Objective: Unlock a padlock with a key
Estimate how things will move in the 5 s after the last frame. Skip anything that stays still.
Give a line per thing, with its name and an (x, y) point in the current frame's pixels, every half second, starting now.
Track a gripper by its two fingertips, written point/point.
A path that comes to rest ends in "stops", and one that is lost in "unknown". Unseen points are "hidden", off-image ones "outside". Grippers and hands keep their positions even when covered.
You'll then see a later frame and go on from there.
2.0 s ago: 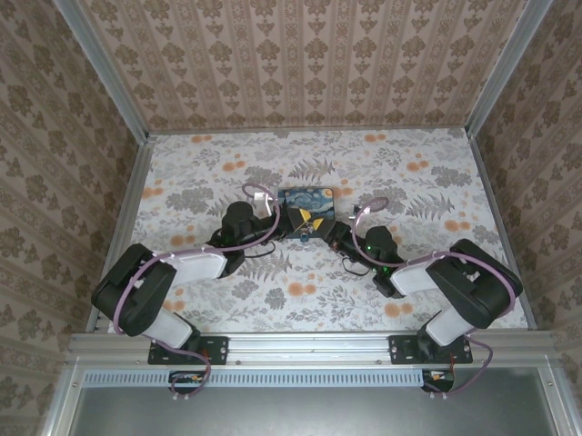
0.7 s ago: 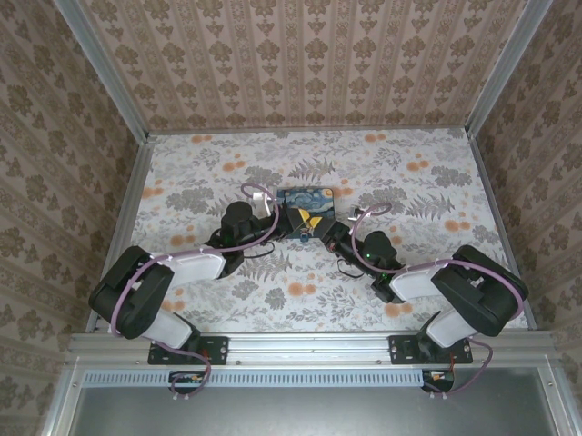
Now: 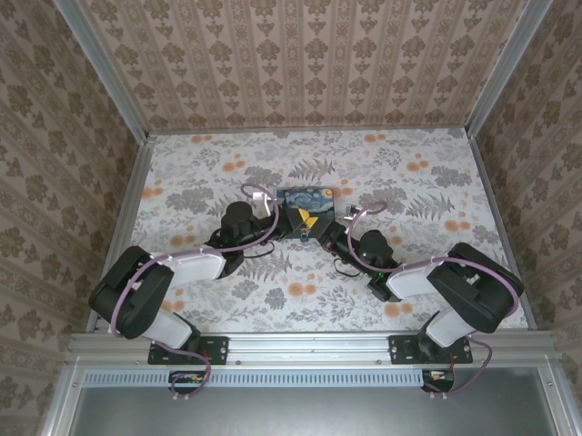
small silver keys on ring: (306, 227) (306, 227) (305, 227) (305, 226) (305, 226) (308, 224) (314, 222) (317, 205) (318, 194) stops
robot's left gripper: (308, 210)/(308, 210) (308, 210)/(308, 210) (308, 210)/(308, 210) (307, 210)/(307, 210) (307, 210)/(307, 210) (293, 205)/(301, 198) (269, 221)/(284, 216) (281, 251)/(303, 249) (290, 244)/(310, 245) (296, 238)/(315, 241) (303, 232)/(322, 236)
robot's right gripper: (307, 220)/(309, 222) (308, 221)/(309, 222) (308, 222)/(309, 223) (309, 222)/(309, 223) (309, 223)/(309, 223) (312, 224)/(312, 225) (320, 219)/(320, 219) (323, 205)/(323, 205) (325, 195)/(325, 195) (320, 191)/(320, 191) (319, 192)/(319, 192)

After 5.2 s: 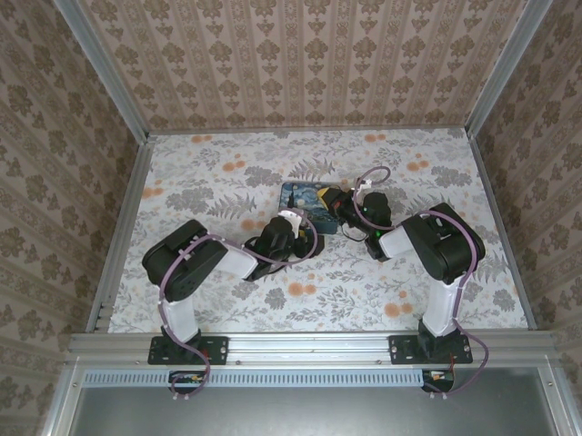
robot's left gripper: (306, 230)/(324, 234) (311, 230)/(328, 233) (312, 228)/(329, 230) (315, 227)/(330, 227) (314, 229)/(327, 229) (316, 226)/(325, 225) stops

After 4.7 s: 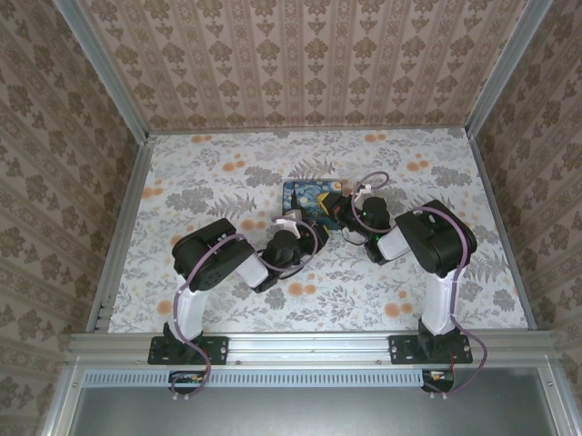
small silver keys on ring: (316, 199) (316, 199) (316, 199) (316, 199) (316, 199) (325, 213) (326, 241) (322, 243) stops
robot's left gripper: (319, 228)/(327, 225) (318, 228)/(326, 225) (319, 225)/(327, 222) (319, 224)/(323, 222) (319, 222)/(321, 222) (308, 225)/(309, 225) (306, 226)/(306, 225) (307, 226)/(308, 226) (310, 234)/(311, 233) stops
robot's right gripper: (319, 197)/(319, 197) (319, 197)/(319, 197) (319, 197)/(319, 197) (319, 197)/(319, 197) (320, 196)/(320, 196) (329, 201)/(329, 202) (329, 241)/(329, 241) (323, 251)/(324, 252) (323, 244)/(323, 245) stops

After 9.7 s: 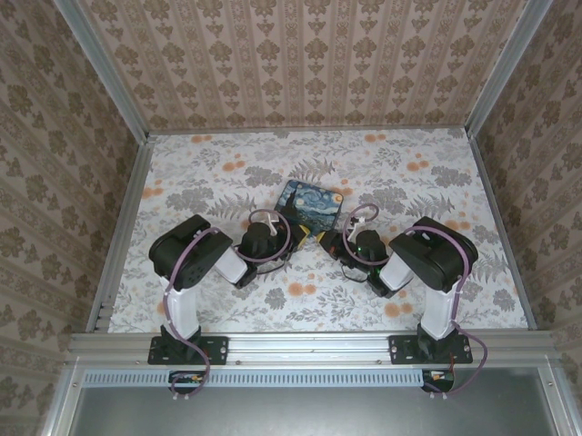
Starry Night tin box: (309, 208) (307, 206) (304, 204) (303, 204) stops
small silver keys on ring: (314, 236) (313, 234) (311, 232) (311, 232) (309, 230) (308, 229) (308, 228) stops
robot's left gripper: (309, 229)/(310, 228) (308, 228)/(309, 227) (307, 226)/(307, 225) (306, 225)/(307, 224) (304, 223)/(304, 222) stops
robot's right gripper: (317, 236)/(317, 237) (316, 235)/(316, 235) (314, 231)/(314, 231) (314, 231)/(314, 231) (312, 228)/(312, 228) (312, 221)/(312, 222) (311, 226)/(311, 226) (311, 226)/(311, 226) (310, 227)/(310, 227) (308, 224)/(308, 224) (306, 222)/(307, 223)

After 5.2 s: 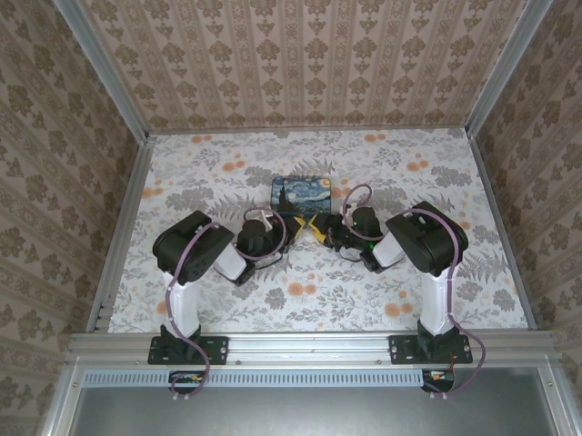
Starry Night tin box: (301, 200) (306, 204) (312, 209) (317, 213) (317, 213) (318, 213) (318, 213) (318, 212) (317, 211) stops
small blue padlock: (300, 217) (303, 222) (307, 226) (310, 231) (310, 231) hidden hidden hidden (312, 231) stops
small silver keys on ring: (306, 223) (313, 232) (320, 241) (326, 250) hidden hidden hidden hidden hidden hidden (322, 233)
robot's left gripper: (304, 221)/(304, 220) (314, 230)/(314, 229) (314, 233)/(314, 232) (314, 233)/(314, 233) (314, 234)/(314, 233) (314, 233)/(314, 233) (314, 234)/(315, 233) (314, 232)/(314, 232) (314, 232)/(314, 231) (314, 233)/(314, 233) (309, 246)/(313, 236)
robot's right gripper: (308, 221)/(311, 228) (319, 227)/(324, 239) (322, 243)/(329, 251) (325, 250)/(337, 247) (317, 261)/(329, 250) (318, 258)/(328, 248) (317, 249)/(325, 241) (321, 243)/(323, 240) (314, 246)/(324, 240) (320, 240)/(331, 239) (322, 228)/(333, 230)

